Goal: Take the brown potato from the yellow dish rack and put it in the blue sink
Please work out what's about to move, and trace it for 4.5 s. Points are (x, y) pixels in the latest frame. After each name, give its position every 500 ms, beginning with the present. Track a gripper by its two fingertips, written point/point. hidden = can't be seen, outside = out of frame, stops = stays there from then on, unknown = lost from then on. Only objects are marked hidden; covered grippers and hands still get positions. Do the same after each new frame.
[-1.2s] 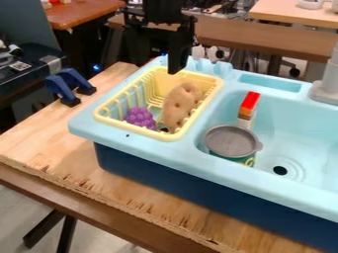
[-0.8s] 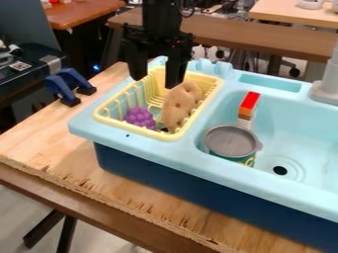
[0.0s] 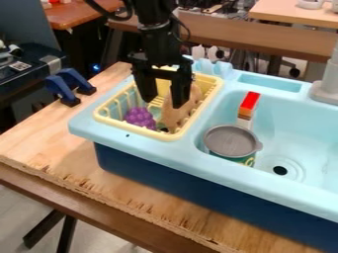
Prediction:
brown potato: (181, 107) (181, 106) (182, 106) (201, 92) (232, 68) (276, 69) (309, 127) (315, 148) (317, 155) (318, 161)
black robot gripper: (149, 99)/(180, 106) (155, 104)/(181, 108) (160, 108)/(181, 111) (180, 94)/(199, 97) (208, 68)/(228, 71) (248, 65)/(270, 69) (281, 120)/(306, 125) (289, 141)/(313, 147) (290, 140)/(320, 152) (290, 139)/(328, 155)

